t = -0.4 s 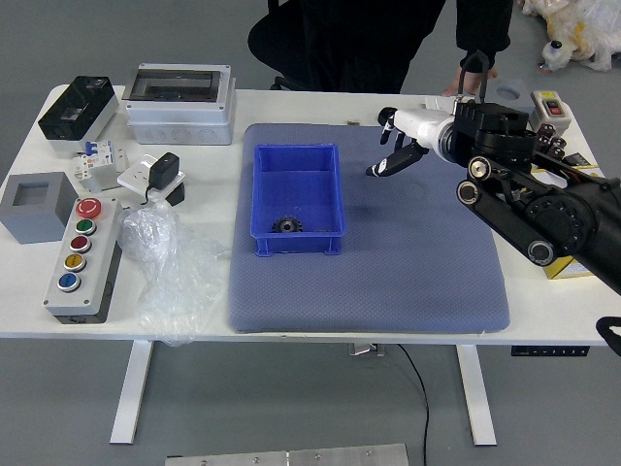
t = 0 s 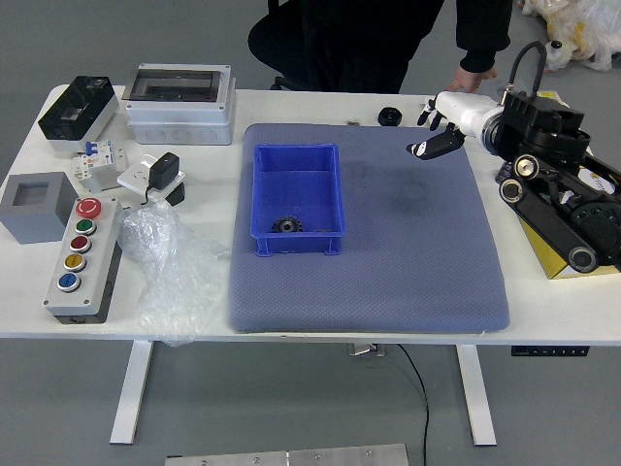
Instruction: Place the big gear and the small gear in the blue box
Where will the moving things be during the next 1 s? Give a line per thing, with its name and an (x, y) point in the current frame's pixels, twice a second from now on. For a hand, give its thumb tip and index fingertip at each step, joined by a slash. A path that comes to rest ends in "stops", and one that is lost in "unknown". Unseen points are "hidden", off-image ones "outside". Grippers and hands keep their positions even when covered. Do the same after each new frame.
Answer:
white and black robot hand (right): (408, 149)/(420, 124) (457, 124)/(462, 112) (498, 108)/(504, 93)

